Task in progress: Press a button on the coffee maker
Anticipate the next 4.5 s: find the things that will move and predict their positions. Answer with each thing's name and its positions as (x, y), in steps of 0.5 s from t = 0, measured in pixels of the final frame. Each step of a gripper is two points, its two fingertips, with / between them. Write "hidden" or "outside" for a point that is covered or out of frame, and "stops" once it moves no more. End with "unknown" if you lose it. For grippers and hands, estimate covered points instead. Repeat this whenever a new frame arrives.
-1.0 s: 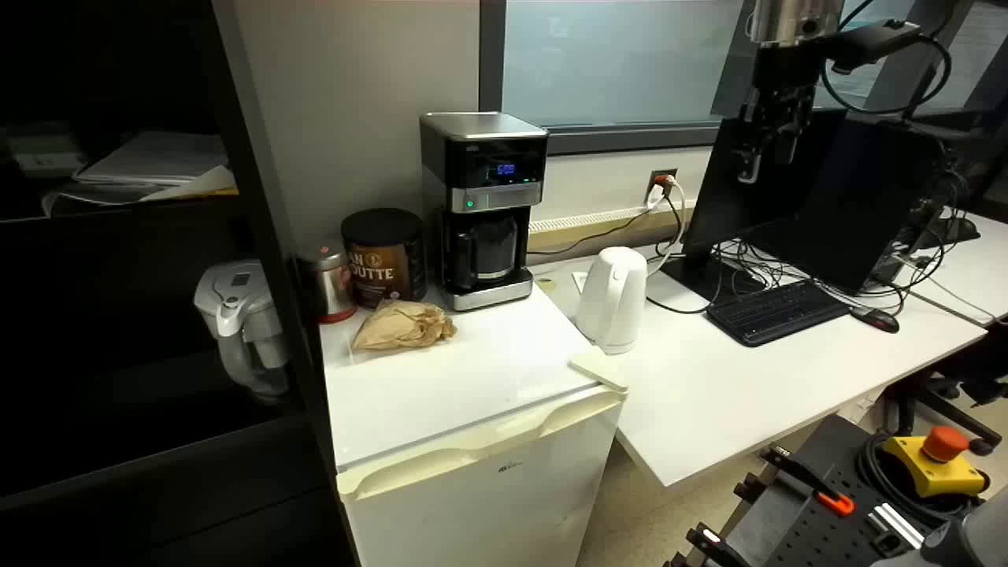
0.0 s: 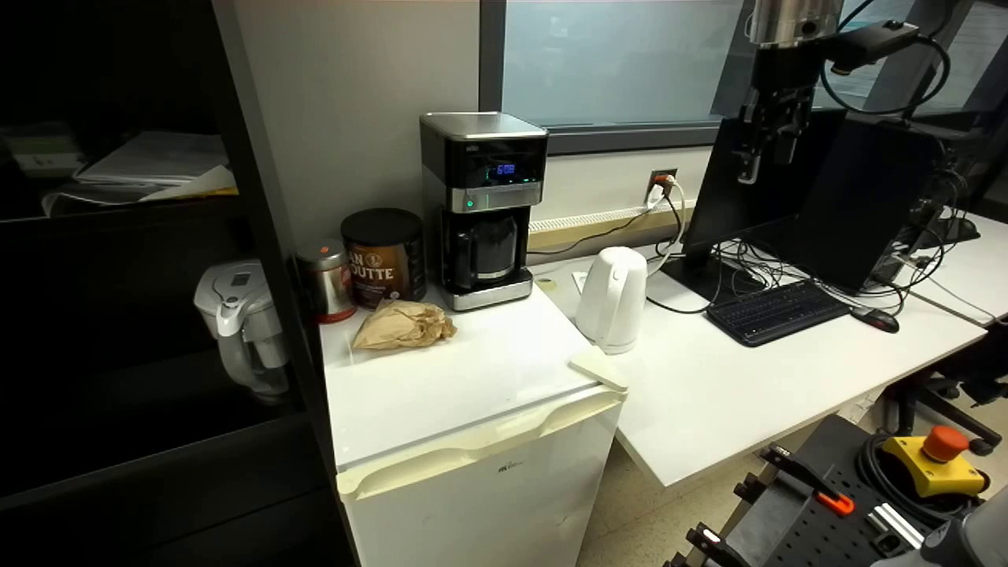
gripper: (782, 162)/(749, 181) (737, 188)/(713, 208) (683, 211)/(673, 230) (638, 211)/(637, 213) (603, 206)/(603, 206) (575, 205)/(575, 205) (551, 198)/(551, 199) (537, 194)/(537, 195) (535, 197)/(535, 198) (531, 204)/(531, 205)

